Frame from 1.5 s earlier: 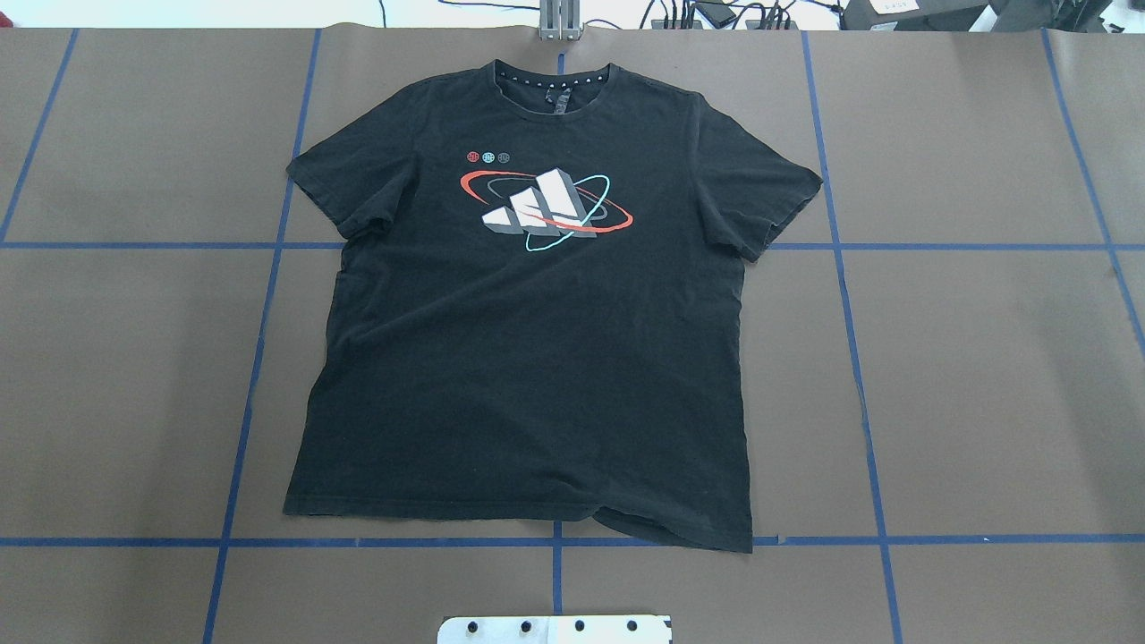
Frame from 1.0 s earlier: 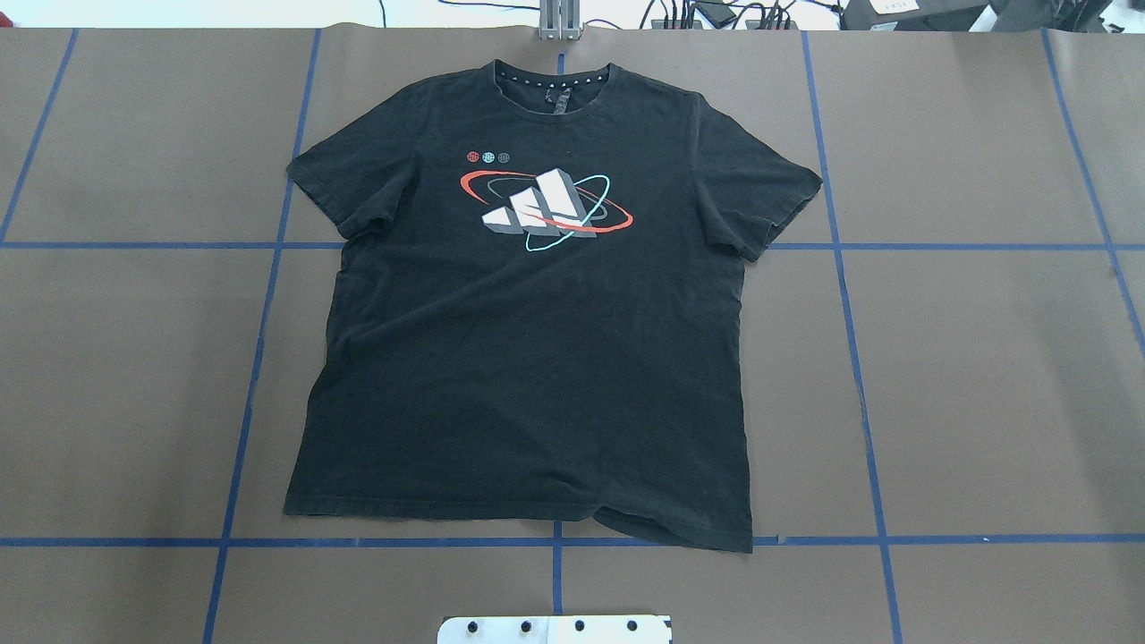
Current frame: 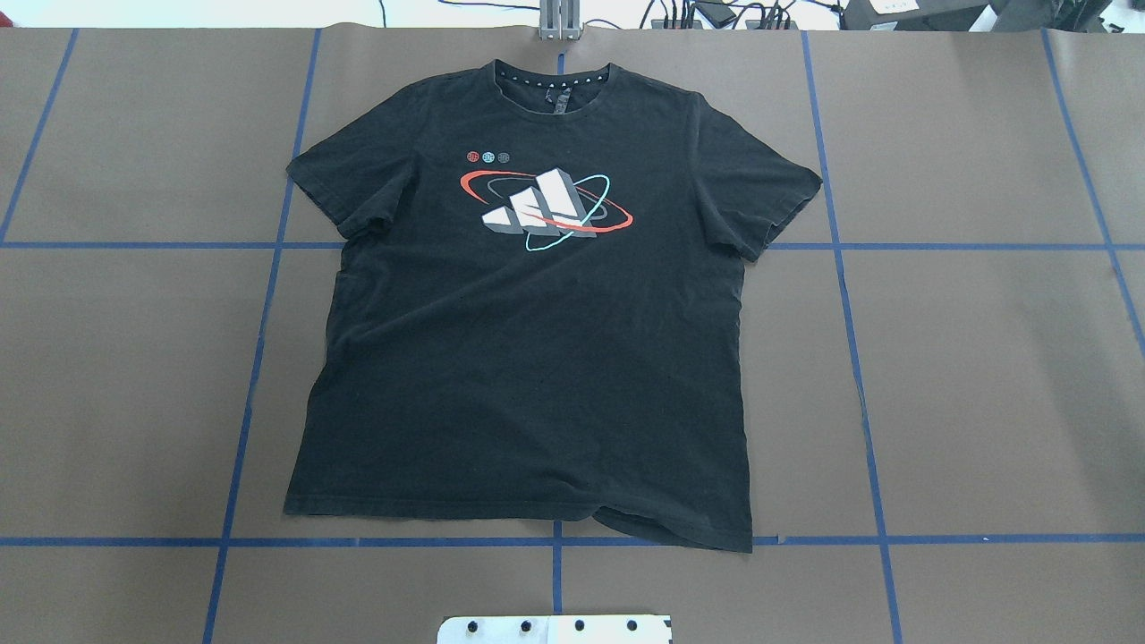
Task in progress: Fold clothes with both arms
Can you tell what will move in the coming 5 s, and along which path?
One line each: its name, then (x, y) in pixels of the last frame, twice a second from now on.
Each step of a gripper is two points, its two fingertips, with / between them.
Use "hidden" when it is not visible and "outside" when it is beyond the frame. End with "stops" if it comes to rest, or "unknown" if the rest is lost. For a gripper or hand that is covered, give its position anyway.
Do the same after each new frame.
robot's right gripper: outside (1139, 192)/outside (984, 171)/(1037, 157) (882, 178)/(935, 167) (831, 181)/(881, 170) (803, 188)/(850, 176) (797, 191)/(831, 181) (805, 184)/(821, 179) (810, 184)/(819, 181) (807, 174)/(808, 174) (761, 142)/(762, 142)

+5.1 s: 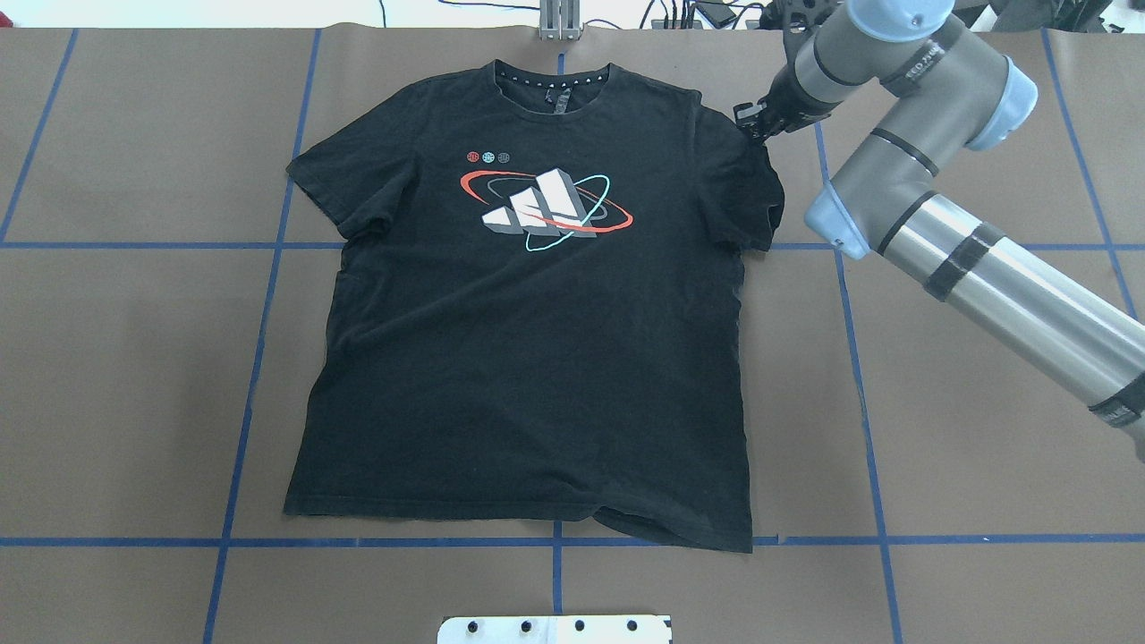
robot's left gripper: outside outside outside outside outside (6, 113)/(63, 127) (133, 126)/(190, 130) (231, 143)/(287, 143) (266, 153)/(316, 154) (282, 160)/(314, 161) (283, 163)/(309, 164)
robot's right gripper: (752, 141)/(753, 141) (668, 148)/(669, 148) (638, 152)/(639, 152) (620, 163)/(628, 163) (608, 154)/(660, 150) (694, 148)/(758, 136) (851, 169)/(912, 150) (929, 199)/(985, 181) stops

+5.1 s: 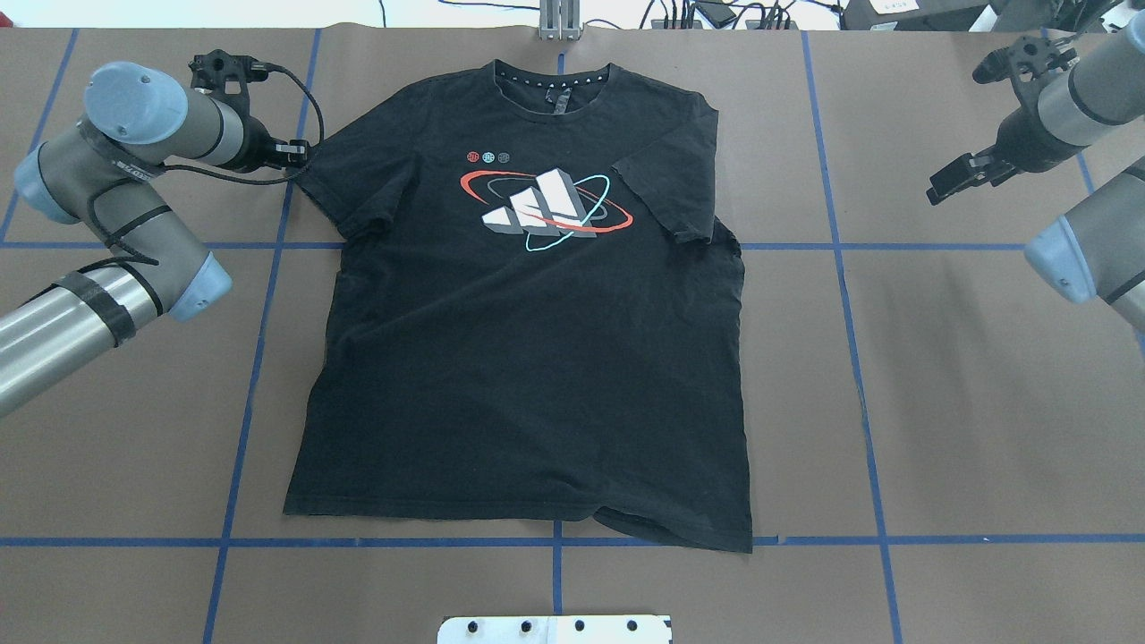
robot's left gripper: (283, 163)/(309, 164) (285, 166)/(304, 167) (296, 164)/(296, 164) (305, 146)/(305, 146) (376, 124)/(377, 124) (457, 150)/(458, 150) (467, 147)/(473, 145) (423, 157)/(480, 142) (334, 227)/(395, 217) (291, 329)/(353, 324) (293, 448)/(356, 445)
robot's right gripper: (931, 199)/(987, 181) (930, 199)/(986, 181) (929, 198)/(985, 180) (927, 196)/(983, 178) (927, 195)/(982, 178) (926, 194)/(982, 177) (924, 193)/(980, 176) (890, 186)/(948, 177) (832, 246)/(894, 245) (786, 386)/(854, 387) (775, 499)/(847, 498)

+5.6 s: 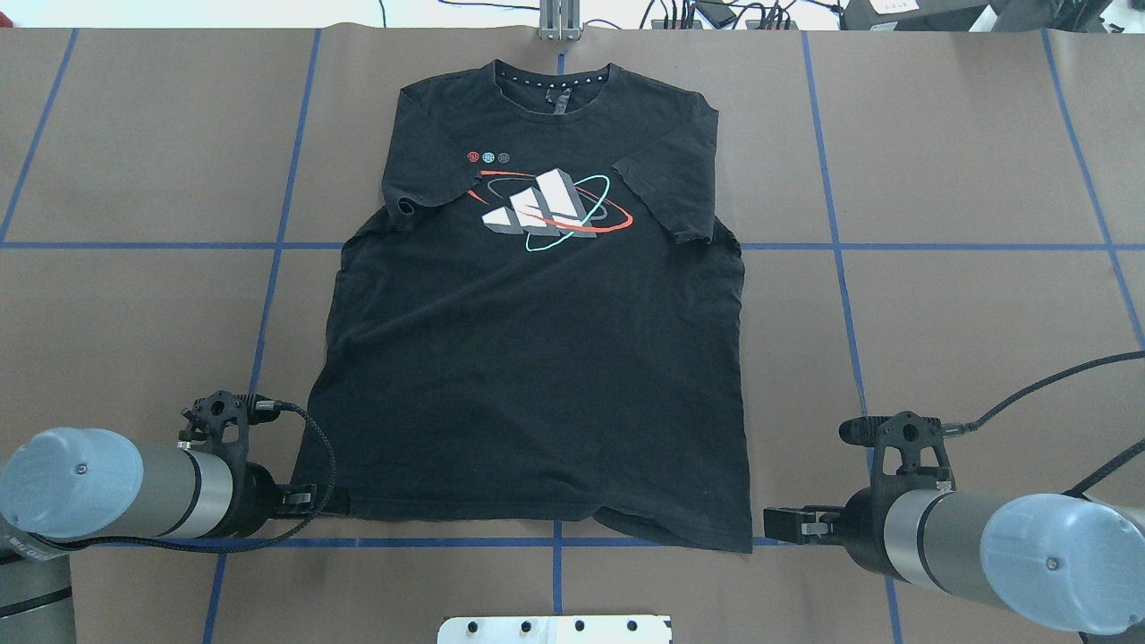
robot's left gripper: (283, 507)/(346, 505) (282, 510)/(343, 508) (292, 512)/(336, 510) (315, 512)/(316, 512) stops
robot's right gripper: (771, 517)/(844, 516) (771, 517)/(843, 516) (770, 517)/(843, 516) (769, 517)/(842, 516) (767, 523)/(840, 522) (746, 554)/(817, 555) (724, 554)/(786, 556) (734, 543)/(761, 544) (737, 535)/(762, 536) (731, 533)/(756, 534) (731, 529)/(746, 530)

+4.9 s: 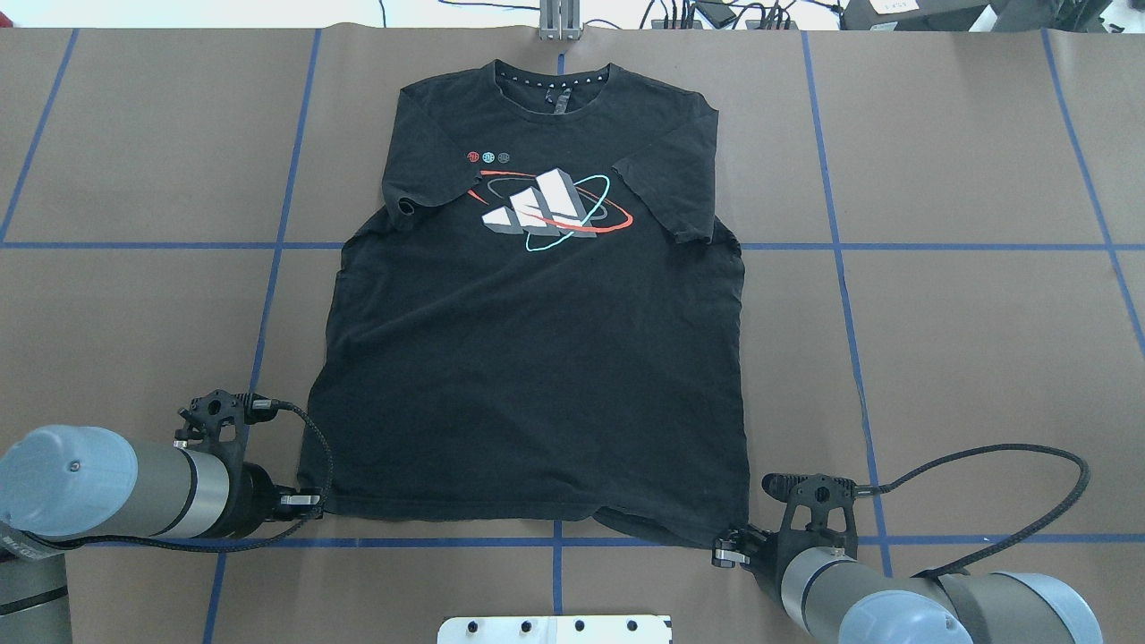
black printed T-shirt: (540, 313) (540, 313) (541, 336) (541, 361) (542, 386) (538, 320) (534, 298) (533, 281) (537, 274) (542, 270) (546, 270)
robot's left gripper: (319, 508)/(320, 508) (320, 511)/(321, 511) (293, 566)/(294, 566) (267, 618)/(268, 618) (294, 478)/(294, 477) (285, 309)/(286, 309) (303, 219)/(304, 219) (329, 194)/(330, 193) (345, 178)/(346, 178) (365, 182)/(365, 182) (371, 197)/(372, 197)
robot's right gripper: (729, 530)/(748, 531) (736, 529)/(737, 529) (767, 576)/(768, 576) (786, 626)/(788, 626) (786, 522)/(787, 522) (771, 389)/(772, 389) (772, 315)/(773, 315) (758, 238)/(759, 238) (744, 166)/(745, 167) (741, 163)/(742, 164) (754, 171)/(755, 172)

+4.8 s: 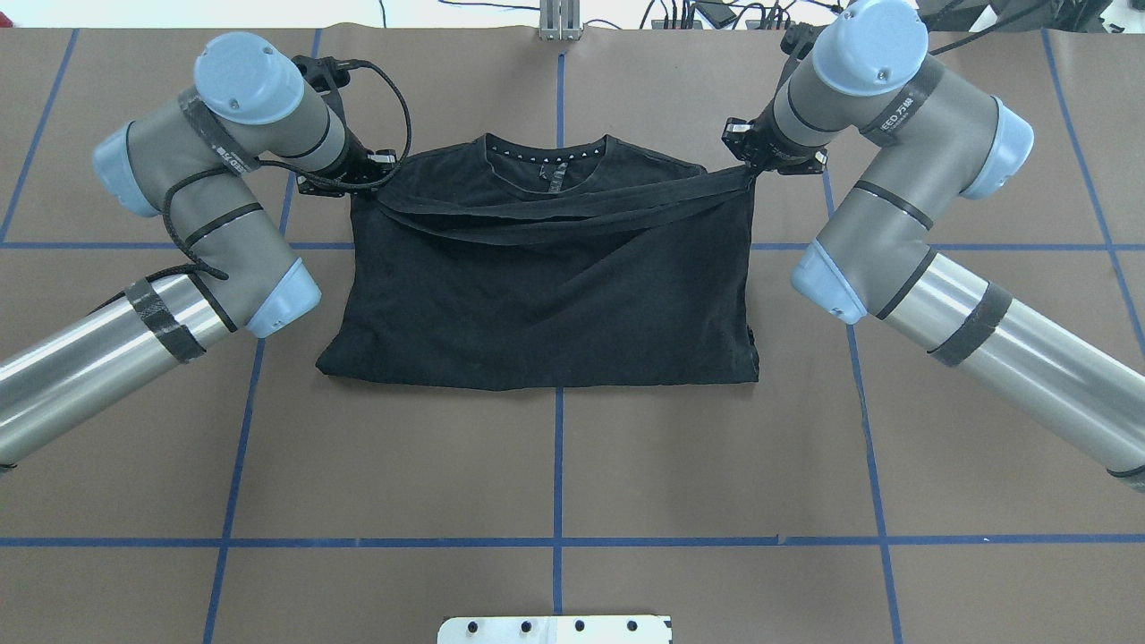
black printed T-shirt: (546, 270) (547, 270) (544, 267) (544, 267) (544, 267) (544, 267) (544, 267) (544, 267) (541, 267) (537, 267) (489, 262)
robot's left gripper: (372, 194)/(373, 194) (369, 195)/(370, 195) (353, 173)/(364, 173) (286, 190)/(346, 199) (276, 252)/(333, 264) (304, 330)/(355, 337) (319, 344)/(351, 348) (331, 354)/(353, 356) (336, 359)/(352, 360) (328, 358)/(329, 358) (263, 285)/(264, 285)
robot's right gripper: (750, 169)/(751, 169) (755, 173)/(756, 173) (738, 167)/(769, 176) (720, 162)/(784, 175) (735, 185)/(799, 192) (732, 191)/(796, 197) (729, 192)/(793, 198) (729, 192)/(793, 198) (729, 192)/(793, 198) (725, 192)/(789, 198) (719, 197)/(784, 203)

